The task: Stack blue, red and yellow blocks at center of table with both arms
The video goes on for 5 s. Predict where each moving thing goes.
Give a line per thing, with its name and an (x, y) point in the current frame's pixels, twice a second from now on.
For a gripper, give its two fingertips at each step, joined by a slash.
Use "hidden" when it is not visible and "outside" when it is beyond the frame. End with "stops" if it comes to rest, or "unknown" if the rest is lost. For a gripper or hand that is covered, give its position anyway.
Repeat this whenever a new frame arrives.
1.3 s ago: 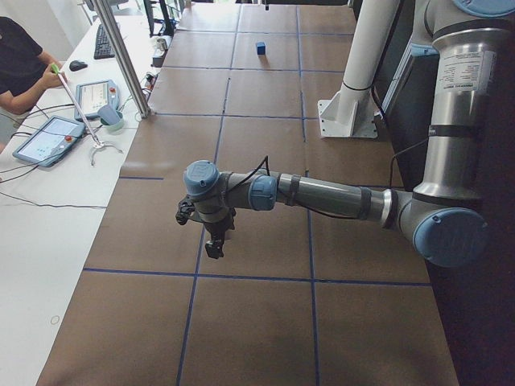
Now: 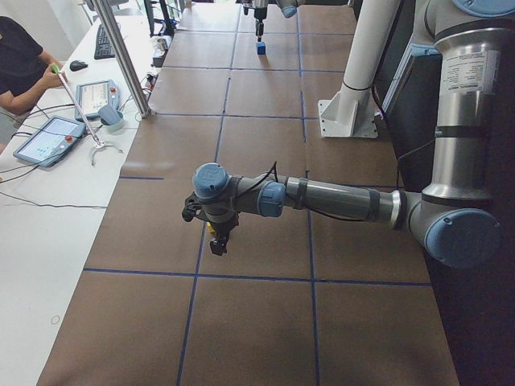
blue block: (261, 48) (261, 48) (261, 48) (259, 53) (256, 69) (254, 83) (255, 95) (256, 108) (257, 113) stops
robot's right gripper: (259, 41)/(257, 36) (260, 50)/(258, 43) (260, 51)/(257, 44) (260, 51)/(258, 47) (253, 63)/(253, 59) (251, 89)/(252, 84) (250, 107)/(251, 101) (255, 116)/(256, 110) (256, 117)/(257, 111) (256, 118)/(257, 109) (256, 115)/(257, 104)

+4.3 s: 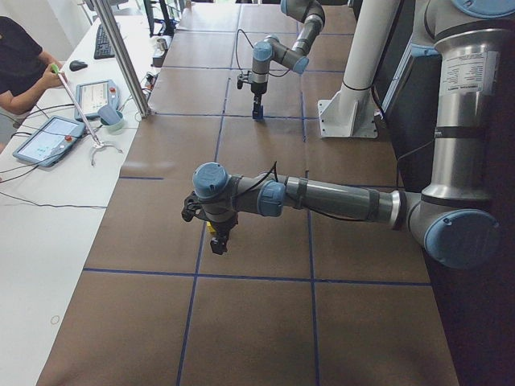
red block: hidden hidden hidden hidden (224, 189) (224, 189) (224, 189) (222, 187) (233, 156) (245, 124) (251, 111)
robot's left gripper: (225, 250)/(235, 225) (225, 250)/(235, 225) (225, 239)/(234, 215) (229, 209)/(235, 188) (226, 195)/(232, 176) (226, 195)/(229, 178) (227, 198)/(230, 182) (225, 195)/(227, 185) (221, 169)/(223, 159) (248, 125)/(249, 116) (260, 109)/(260, 102)
robot's right gripper: (256, 117)/(257, 111) (256, 117)/(257, 106) (253, 95)/(255, 85) (247, 58)/(248, 51) (249, 49)/(249, 42) (249, 49)/(249, 41) (249, 49)/(249, 41) (249, 49)/(249, 41) (249, 48)/(249, 41) (250, 47)/(250, 39) (250, 44)/(250, 36)

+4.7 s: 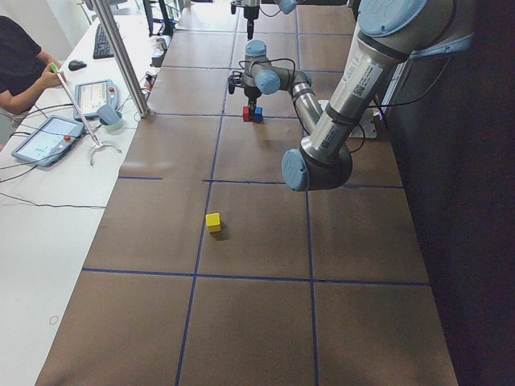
red block: (249, 113) (252, 110) (255, 106) stops
robot's left gripper: (256, 116)/(256, 108) (260, 109)/(260, 102) (259, 109)/(259, 102) (259, 111)/(259, 104) (258, 111)/(259, 104) (258, 110)/(259, 103) (259, 110)/(260, 103) (261, 111)/(262, 104) (261, 111)/(262, 100) (256, 104)/(257, 92) (238, 108)/(240, 95)

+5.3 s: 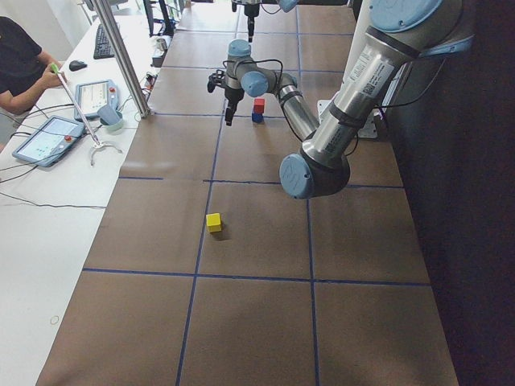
yellow block: (214, 223) (214, 223) (214, 223) (214, 223) (214, 223) (214, 223) (214, 223) (217, 183) (220, 123) (232, 112) (245, 101)
robot's left gripper: (229, 127)/(234, 113) (224, 174)/(228, 157) (222, 208)/(222, 189) (219, 224)/(217, 204) (219, 230)/(217, 211) (217, 233)/(215, 214) (216, 234)/(214, 217) (207, 193)/(206, 182) (224, 118)/(224, 109) (250, 95)/(250, 88) (251, 97)/(251, 90)

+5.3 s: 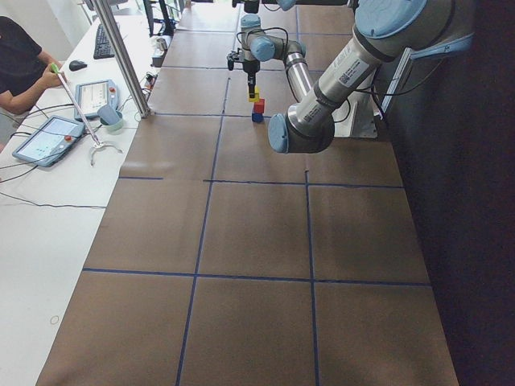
robot's left gripper: (252, 98)/(252, 92) (254, 99)/(255, 92) (256, 99)/(256, 92) (256, 101)/(256, 91) (256, 98)/(256, 87) (254, 99)/(254, 85) (245, 141)/(251, 127) (230, 187)/(242, 168) (219, 239)/(231, 215) (235, 273)/(245, 246) (241, 279)/(249, 251)
robot's right gripper: (248, 40)/(248, 32) (248, 40)/(248, 32) (248, 40)/(248, 32) (249, 39)/(249, 32) (249, 39)/(249, 32) (247, 33)/(247, 26) (246, 17)/(246, 10) (258, 7)/(256, 0) (268, 3)/outside stops

